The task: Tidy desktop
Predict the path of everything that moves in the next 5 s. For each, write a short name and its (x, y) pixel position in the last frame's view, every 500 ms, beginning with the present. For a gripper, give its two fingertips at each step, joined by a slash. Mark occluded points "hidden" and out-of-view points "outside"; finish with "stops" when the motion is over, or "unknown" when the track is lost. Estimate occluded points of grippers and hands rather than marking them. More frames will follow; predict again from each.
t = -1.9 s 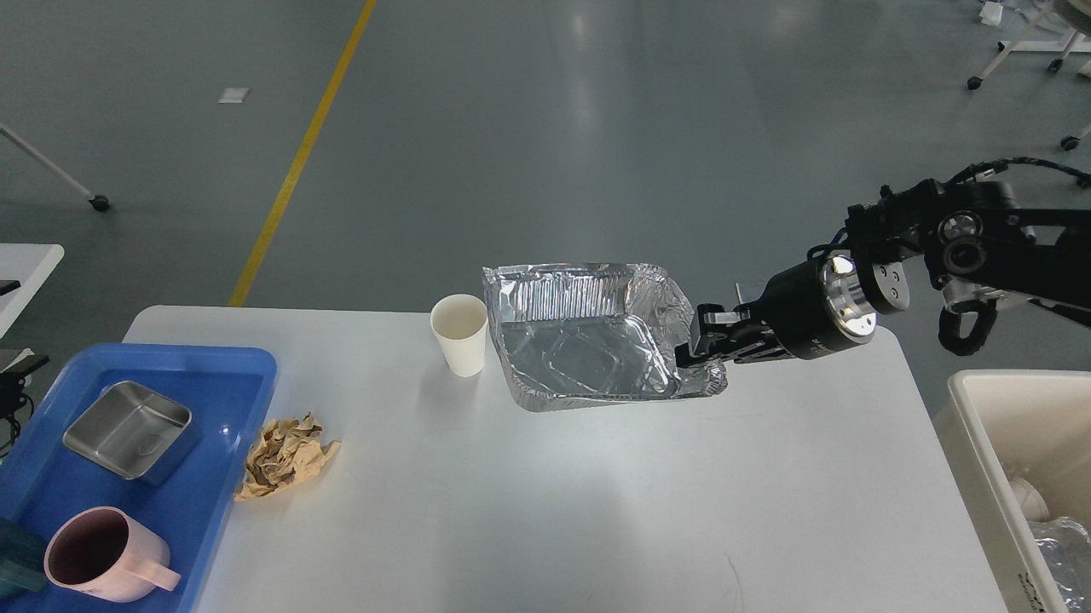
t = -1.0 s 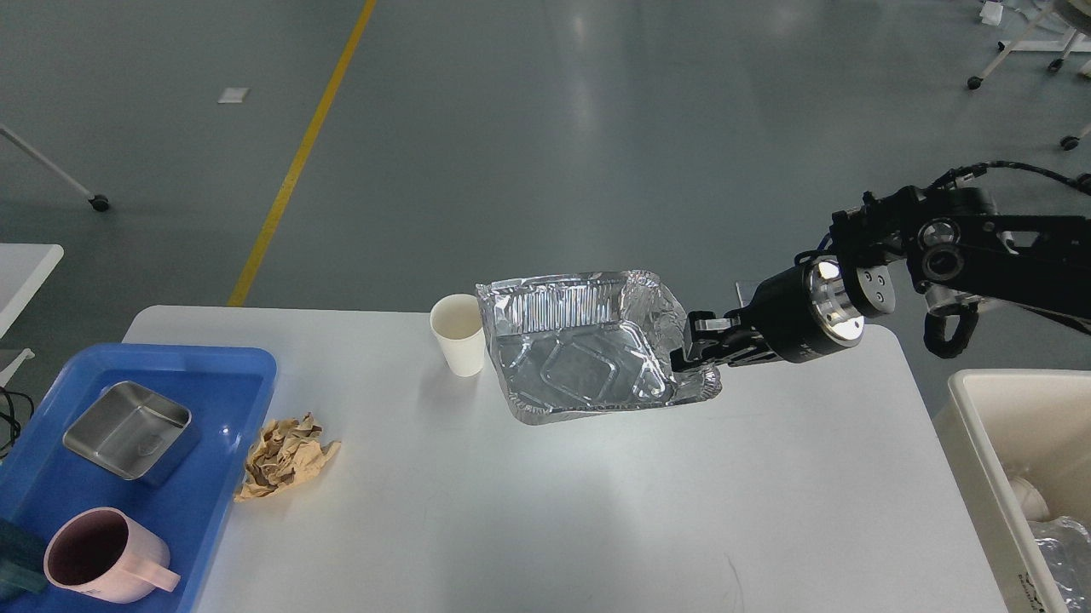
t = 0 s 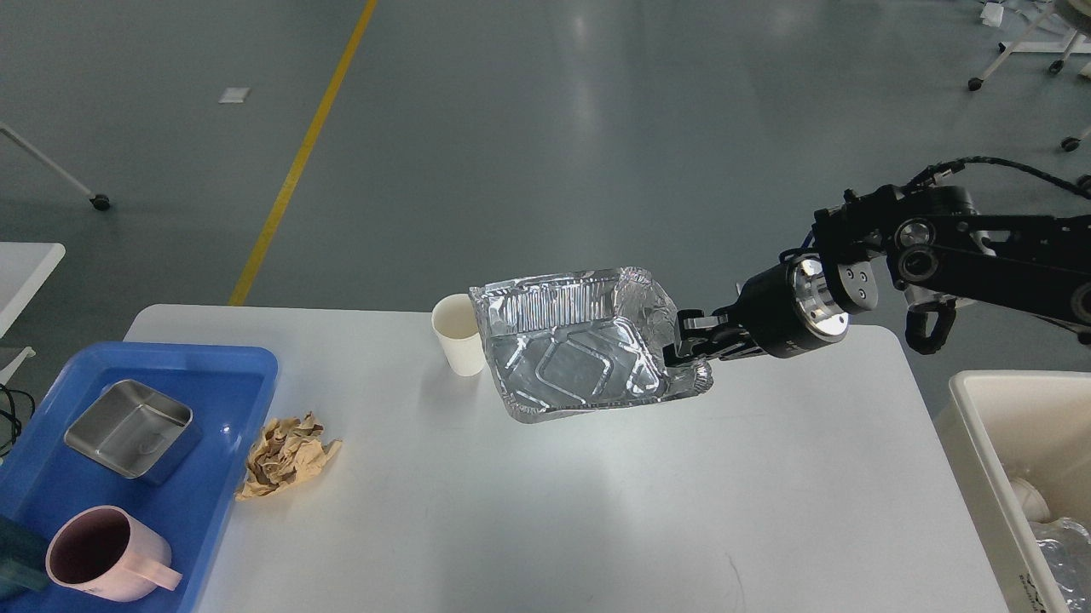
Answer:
white paper cup: (460, 334) (460, 334) (460, 334) (460, 334) (462, 334) (459, 335) (456, 356) (469, 296) (488, 193) (532, 104) (592, 173)
robot's left gripper: outside (174, 358)/(107, 375) (283, 369)/(223, 378) (428, 297)/(375, 309) (444, 301)/(394, 313) (449, 334)/(414, 346) (428, 362)/(428, 362) (428, 350)/(427, 350) (399, 233)/(397, 234) (516, 106)/(513, 106) (589, 168)/(585, 168)

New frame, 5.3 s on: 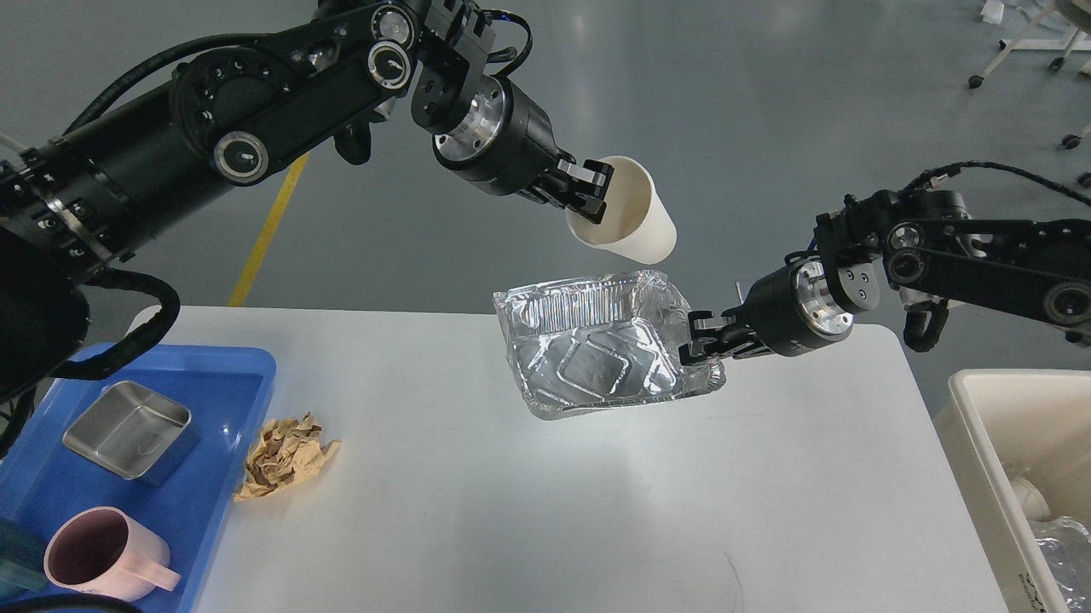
white paper cup: (624, 209) (618, 272) (621, 309) (625, 311) (616, 326) (607, 328) (606, 325) (609, 326) (610, 327) (608, 331) (607, 337)
robot's left gripper: (604, 197)/(600, 196) (593, 268)/(590, 267) (610, 301)/(591, 295) (626, 289)/(581, 277) (646, 223)/(584, 223) (632, 75)/(568, 103) outside (410, 19)/(400, 88) (340, 136)/(330, 192) (291, 206)/(268, 256) (152, 202)/(127, 260)

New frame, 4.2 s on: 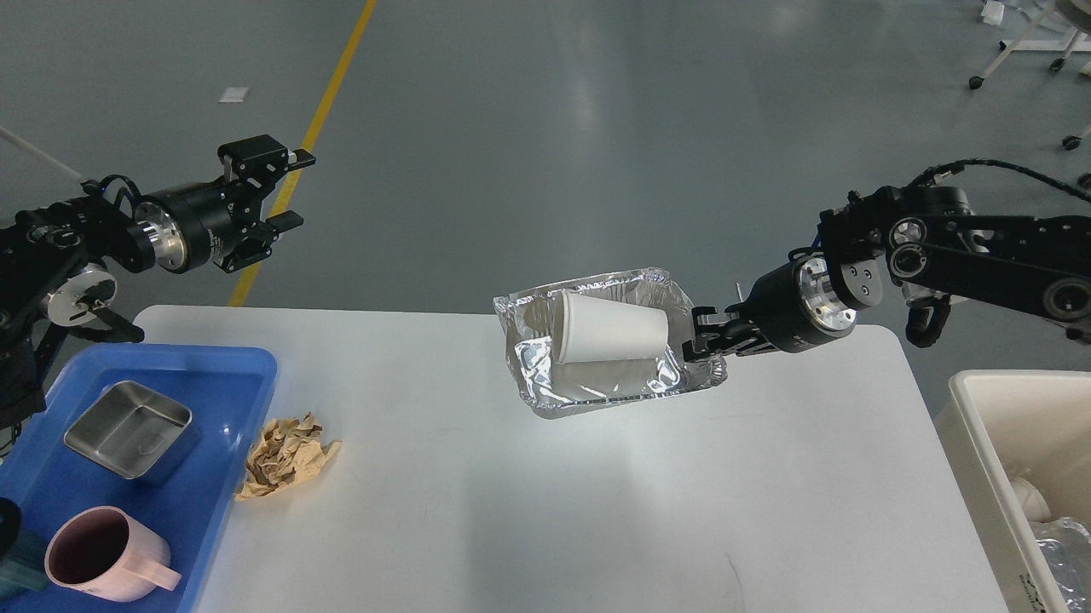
aluminium foil tray: (605, 342) (603, 347) (601, 352) (603, 352) (607, 354) (609, 363) stops
white paper cup: (609, 329) (607, 334) (606, 339) (608, 339) (610, 341) (611, 351) stops
robot's left gripper: (314, 152)/(304, 208) (249, 239)/(214, 284) (87, 160)/(80, 228) (95, 175)/(83, 231) (92, 230)/(49, 273) (10, 343)/outside outside (4, 354)/outside (168, 319)/(119, 359) (248, 392)/(192, 420) (313, 409)/(262, 437)
robot's right gripper: (679, 352)/(679, 352) (682, 354)/(682, 354) (680, 362)/(680, 362) (678, 361)/(678, 361) (681, 363)/(681, 363) (681, 375)/(681, 375) stops

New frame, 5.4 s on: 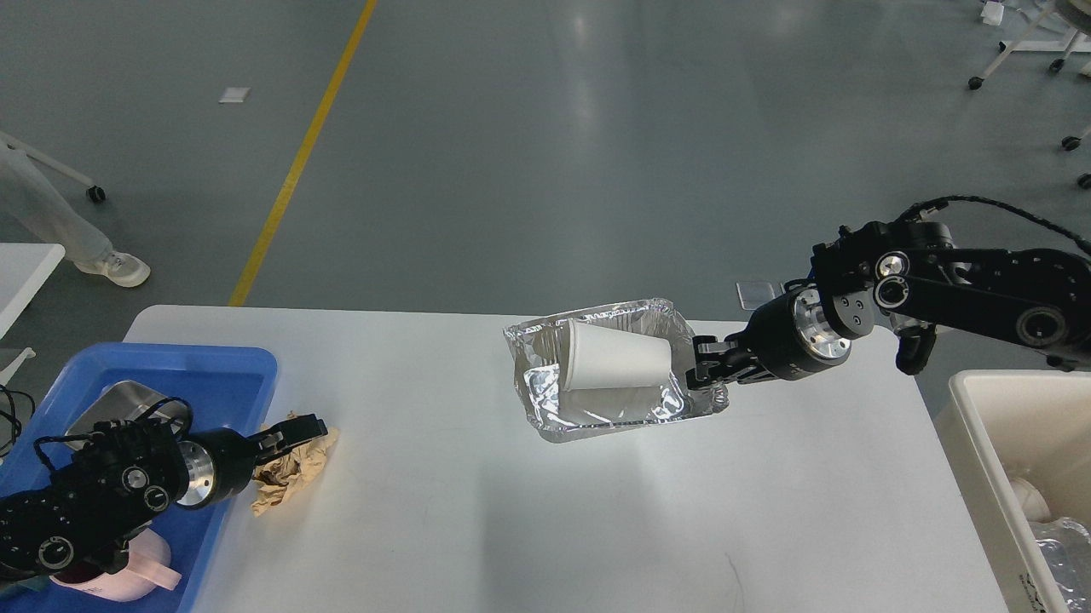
aluminium foil tray: (612, 370) (610, 371) (609, 371) (607, 371) (605, 363) (580, 362) (565, 356) (576, 351) (580, 347) stops
white paper cup: (614, 358) (614, 359) (613, 359) (610, 359) (607, 351) (583, 353) (566, 347) (577, 343) (581, 337) (580, 330) (581, 321)
crumpled brown paper: (292, 463) (293, 461) (298, 474) (281, 454) (284, 346) (372, 234) (531, 243) (542, 316) (554, 350) (553, 357) (574, 365)
robot's left gripper: (320, 424)/(268, 451) (315, 422)/(272, 444) (298, 448)/(289, 452) (287, 445)/(287, 445) (276, 330)/(276, 330) (373, 205)/(373, 205) (555, 227)/(555, 227) (569, 298)/(568, 297) (585, 329)/(585, 329) (586, 346)/(578, 341) (610, 345)/(563, 315)
robot's right gripper: (683, 380)/(683, 380) (684, 382)/(684, 382) (680, 382)/(680, 382) (681, 382)/(681, 382) (681, 376)/(681, 376) (653, 372)/(653, 372) (638, 365)/(638, 365) (650, 359)/(650, 359) (649, 357)/(649, 357) (651, 350)/(651, 350) (651, 348)/(651, 348)

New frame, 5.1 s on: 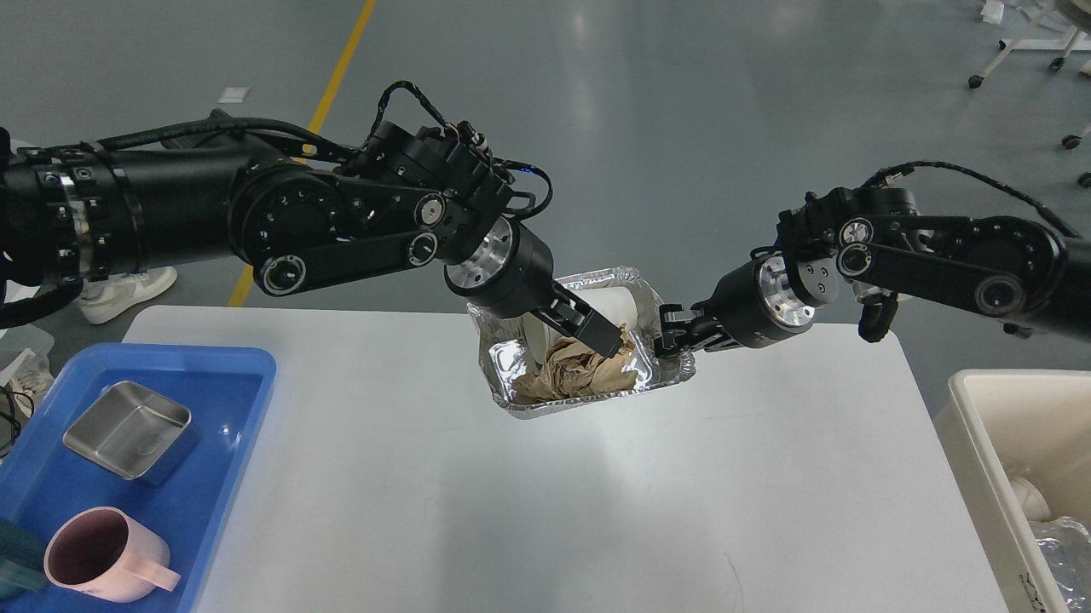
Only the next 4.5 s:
aluminium foil tray: (578, 342) (591, 335) (742, 337) (934, 347) (1089, 367) (1089, 435) (1088, 537) (1088, 562) stops
white paper cup: (581, 320) (593, 313) hidden hidden hidden hidden (1070, 587) stops
crumpled brown paper: (578, 366) (593, 354) (743, 349) (935, 349) (1089, 349) hidden hidden hidden hidden hidden
robot's left gripper: (614, 345)/(566, 314) (671, 206)/(608, 196) outside outside/(248, 27) outside/(220, 54) outside/(198, 66) outside/(195, 53) outside/(171, 52) outside/(165, 46) unknown
robot's right gripper: (651, 348)/(651, 348) (662, 346)/(662, 346) (730, 310)/(730, 310) (952, 312)/(952, 312) outside outside outside outside (965, 156)/(923, 220) unknown

